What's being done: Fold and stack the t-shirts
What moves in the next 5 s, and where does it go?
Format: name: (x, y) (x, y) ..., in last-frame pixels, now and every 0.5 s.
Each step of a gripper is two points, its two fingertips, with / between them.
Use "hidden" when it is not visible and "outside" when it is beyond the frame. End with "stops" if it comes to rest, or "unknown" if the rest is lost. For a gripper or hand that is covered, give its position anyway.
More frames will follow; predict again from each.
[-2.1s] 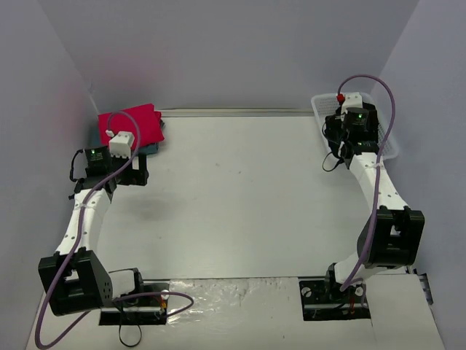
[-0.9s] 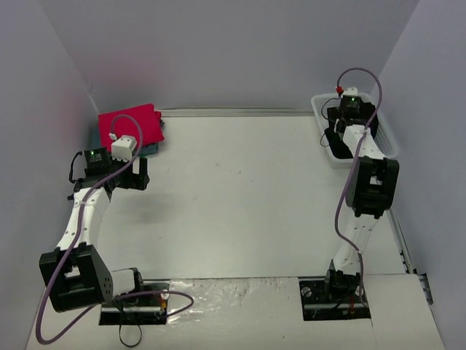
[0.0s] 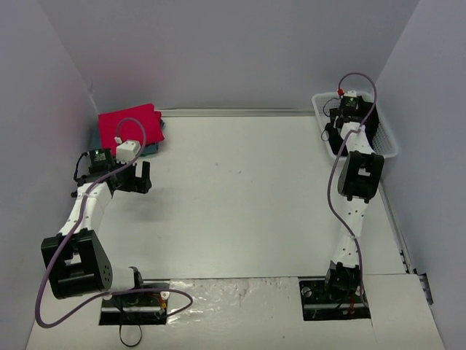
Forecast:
black t-shirt with blue star: (352, 129) (352, 129) (352, 131) (351, 136) (350, 139) (349, 139) (339, 128) (306, 126) (252, 164) (240, 184) (231, 199)
white plastic basket: (355, 126) (356, 126) (357, 128) (357, 132) (356, 135) stops
right gripper: (333, 110)/(344, 109) (340, 112)/(349, 110) (347, 113)/(353, 112) (352, 115)/(355, 115) (350, 116)/(353, 116) (344, 107)/(347, 107) (328, 87)/(331, 86) (306, 84)/(309, 83) (273, 119)/(275, 117) (243, 152)/(245, 149) (214, 180)/(217, 175)

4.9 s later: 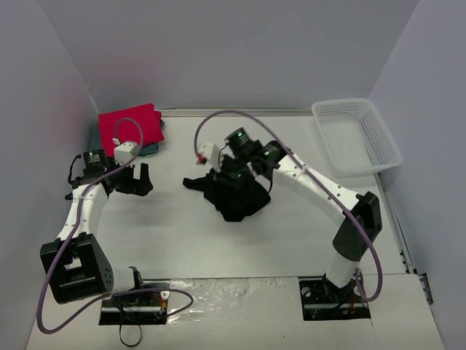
black t-shirt with blue star: (233, 195) (217, 225) (216, 227) (216, 227) (231, 222) (233, 221) (233, 221) (234, 206) (228, 167) (223, 170) (220, 184)
left gripper: (131, 163)/(144, 163) (132, 165)/(145, 164) (132, 165)/(146, 165) (134, 164)/(147, 163) (162, 145)/(173, 147) (178, 154)/(187, 157) (192, 168)/(200, 172) (179, 160)/(183, 163) (152, 140)/(154, 142) (153, 167)/(157, 170) (172, 177)/(181, 183)
right gripper: (213, 177)/(215, 174) (224, 195)/(229, 185) (228, 204)/(233, 195) (240, 204)/(242, 200) (256, 190)/(258, 187) (257, 188)/(259, 185) (257, 188)/(259, 185) (264, 165)/(266, 163) (292, 132)/(294, 129) (308, 146)/(309, 143) (304, 153)/(306, 150)

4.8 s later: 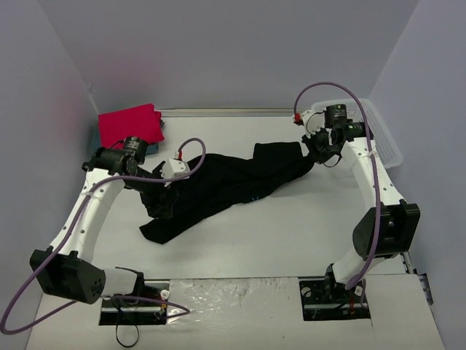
black t-shirt with blue star: (219, 184) (221, 184) (221, 184) (221, 184) (210, 177) (194, 167) (207, 175) (220, 182) (229, 187) stops
left gripper: (170, 187)/(179, 194) (174, 162)/(184, 166) (170, 146)/(181, 148) (167, 154)/(173, 155) (152, 148)/(155, 149) (130, 127)/(133, 128) (140, 146)/(146, 148) (150, 165)/(159, 168) (157, 180)/(167, 184) (154, 189)/(163, 194) (153, 197)/(157, 200)
right gripper: (307, 154)/(308, 151) (301, 151)/(303, 148) (296, 151)/(298, 149) (293, 152)/(295, 149) (295, 147)/(297, 144) (299, 140)/(302, 137) (298, 148)/(303, 143) (298, 156)/(304, 149) (296, 160)/(305, 153) stops

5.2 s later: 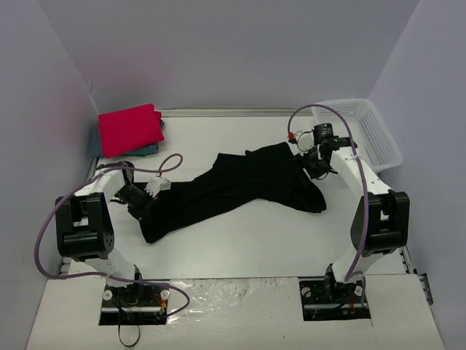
black t-shirt with blue star: (229, 187) (227, 185) (228, 185) (229, 184) (233, 173) (223, 151) (232, 154) (231, 160) (233, 135) (236, 118) (239, 154)
left gripper: (152, 199)/(155, 201) (140, 180)/(143, 182) (138, 179)/(141, 180) (138, 177)/(141, 178) (133, 171)/(136, 172) (116, 134)/(118, 136) (102, 134)/(104, 136) (112, 124)/(114, 126) (109, 106)/(111, 108) (100, 114)/(103, 116) (97, 136)/(99, 138)
right gripper: (295, 159)/(304, 153) (293, 158)/(303, 152) (289, 165)/(296, 160) (295, 160)/(298, 158) (321, 135)/(324, 133) (343, 101)/(345, 99) (362, 100)/(364, 98) (356, 87)/(358, 85) (359, 71)/(361, 69) (367, 73)/(369, 71) (384, 74)/(386, 72)

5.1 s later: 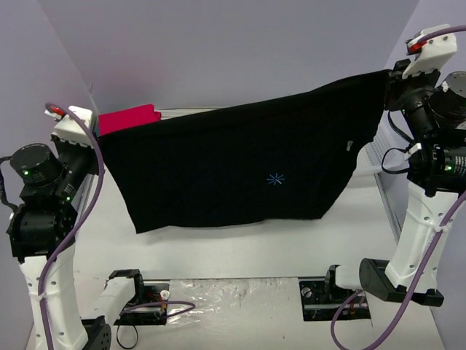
black t-shirt with blue star: (240, 159) (240, 175) (232, 170) stops
left gripper: (97, 138)/(99, 140) (131, 126)/(133, 127) (152, 113)/(162, 114) (155, 135)/(167, 138) (151, 176)/(162, 183) (154, 200)/(163, 206) (150, 208)/(158, 214) (149, 208)/(157, 214) (150, 206)/(158, 212) (149, 205)/(158, 211) (147, 203)/(157, 209)
right gripper: (387, 73)/(389, 71) (353, 83)/(355, 81) (303, 88)/(313, 85) (296, 120)/(308, 117) (297, 160)/(308, 155) (294, 175)/(303, 170) (293, 180)/(301, 176) (297, 171)/(301, 168) (297, 166)/(303, 162) (295, 181)/(304, 173) (293, 208)/(299, 198)

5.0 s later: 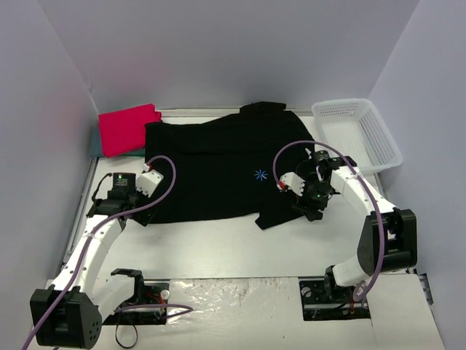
right gripper: (293, 208)/(299, 198) (282, 210)/(288, 201) (277, 209)/(281, 203) (275, 209)/(276, 206) (276, 208)/(278, 205) (272, 188)/(273, 185) (267, 170)/(268, 167) (266, 162)/(270, 158) (268, 153)/(275, 146) (276, 180)/(282, 171) (281, 197)/(286, 187)

